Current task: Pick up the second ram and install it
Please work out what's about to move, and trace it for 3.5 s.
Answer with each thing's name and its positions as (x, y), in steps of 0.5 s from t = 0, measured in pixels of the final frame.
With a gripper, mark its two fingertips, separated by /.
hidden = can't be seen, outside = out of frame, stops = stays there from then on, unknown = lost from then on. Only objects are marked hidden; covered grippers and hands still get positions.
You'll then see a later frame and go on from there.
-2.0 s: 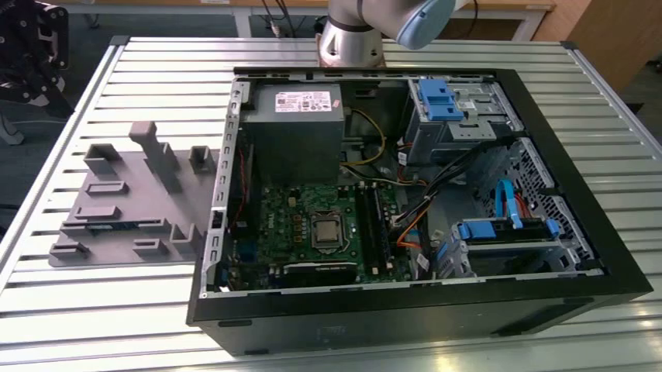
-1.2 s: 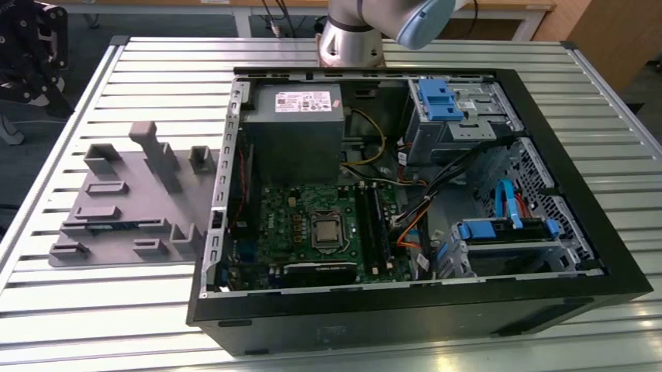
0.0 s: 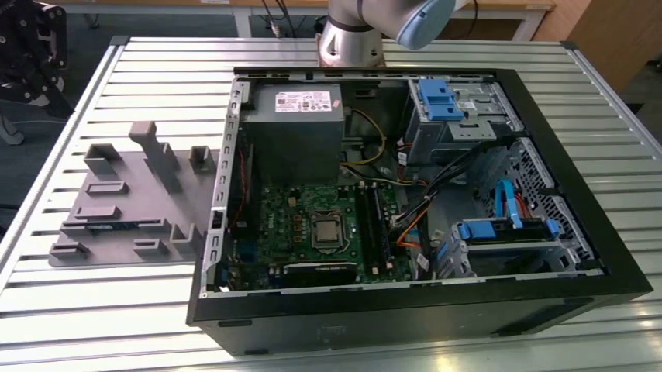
gripper: (68, 121)/(68, 121) (68, 121)/(68, 121) (68, 121)/(68, 121) (68, 121)/(68, 121) (68, 121)/(67, 121) (68, 121)/(68, 121) (71, 117)/(64, 125) (75, 111)/(59, 131)

